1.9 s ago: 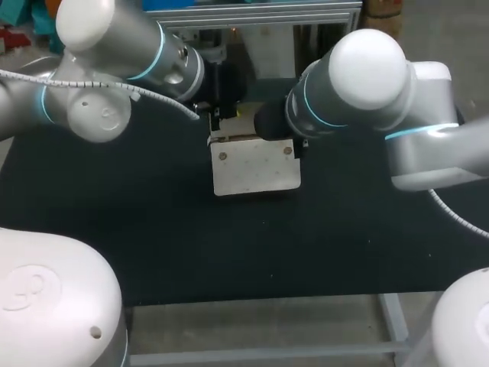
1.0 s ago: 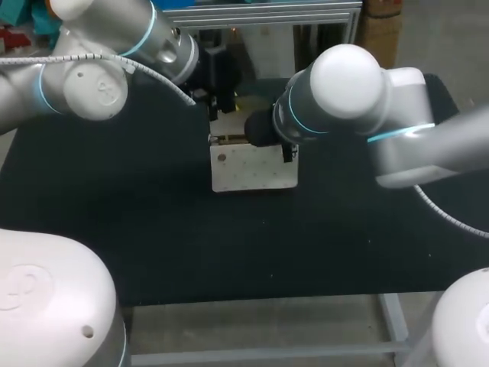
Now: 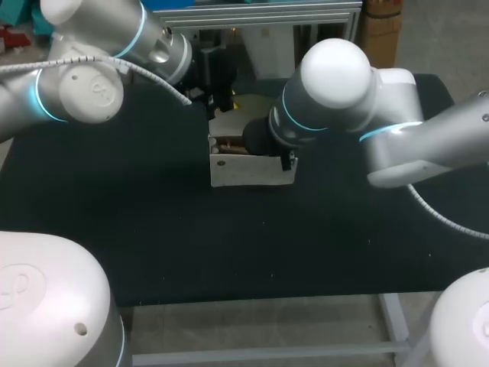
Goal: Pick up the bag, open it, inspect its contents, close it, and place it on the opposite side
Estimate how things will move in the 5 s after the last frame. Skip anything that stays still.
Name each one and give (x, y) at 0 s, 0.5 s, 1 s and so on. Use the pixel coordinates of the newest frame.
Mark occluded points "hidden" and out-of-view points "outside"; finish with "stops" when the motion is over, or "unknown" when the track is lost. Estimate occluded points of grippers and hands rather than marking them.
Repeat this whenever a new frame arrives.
white handbag: (252, 146) (252, 147) (252, 149) (252, 150) (251, 151) (251, 151) (253, 149) (253, 150) (252, 153) (251, 156) (251, 159)
robot's left gripper: (235, 102) (234, 105) (233, 106) (234, 108) (234, 108) (233, 108) (234, 107) (234, 106) (236, 105) (236, 109) (234, 116)
robot's right gripper: (271, 146) (269, 151) (268, 151) (268, 151) (268, 151) (268, 151) (268, 148) (267, 137) (273, 128) (279, 136) (283, 153)

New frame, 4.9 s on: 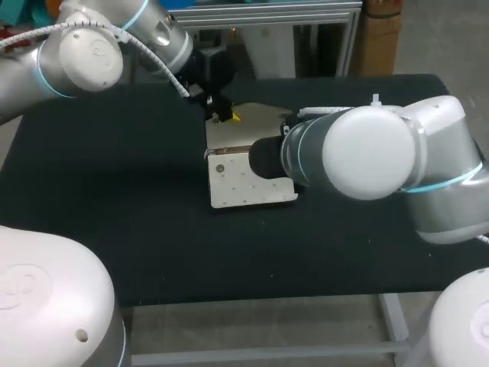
white handbag: (251, 159) (250, 161) (251, 166) (252, 170) (251, 171) (248, 176) (250, 178) (250, 179) (250, 180) (250, 182) (251, 186)
robot's left gripper: (234, 115) (235, 118) (238, 127) (238, 132) (238, 134) (237, 140) (242, 142) (242, 143) (241, 147) (241, 148) (240, 161)
robot's right gripper: (283, 150) (283, 163) (283, 182) (278, 191) (278, 199) (282, 206) (282, 200) (278, 199) stops

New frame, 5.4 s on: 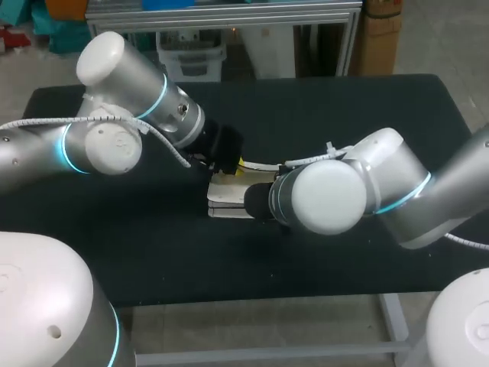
robot's left gripper: (240, 168) (240, 163) (238, 156) (240, 169) (240, 181) (238, 176) (236, 171) (235, 182) (238, 180) (234, 184) (237, 179)

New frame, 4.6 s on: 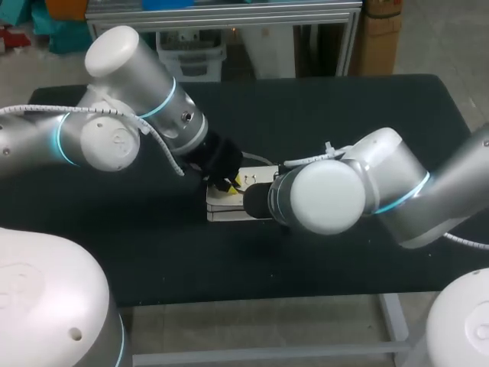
robot's left gripper: (235, 185) (236, 176) (229, 161) (228, 156) (226, 147) (215, 150) (211, 149) (201, 148) (201, 149) (209, 149) (204, 147)
robot's right gripper: (276, 198) (276, 198) (276, 198) (274, 196) (277, 190) (299, 179) (303, 160) (310, 155) (312, 155) (314, 156) (322, 157)

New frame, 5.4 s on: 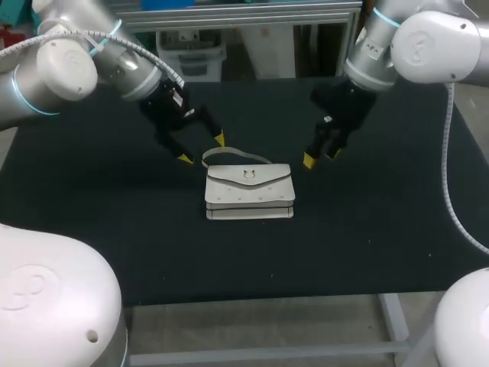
robot's left gripper: (204, 148) (205, 161) (208, 172) (211, 165) (205, 169) (209, 172) (210, 175) (214, 177) (214, 178) (213, 179) (210, 176)
robot's right gripper: (322, 157) (316, 165) (319, 173) (319, 173) (312, 173) (297, 175) (290, 175) (287, 178) (288, 181) (291, 176) (290, 172)

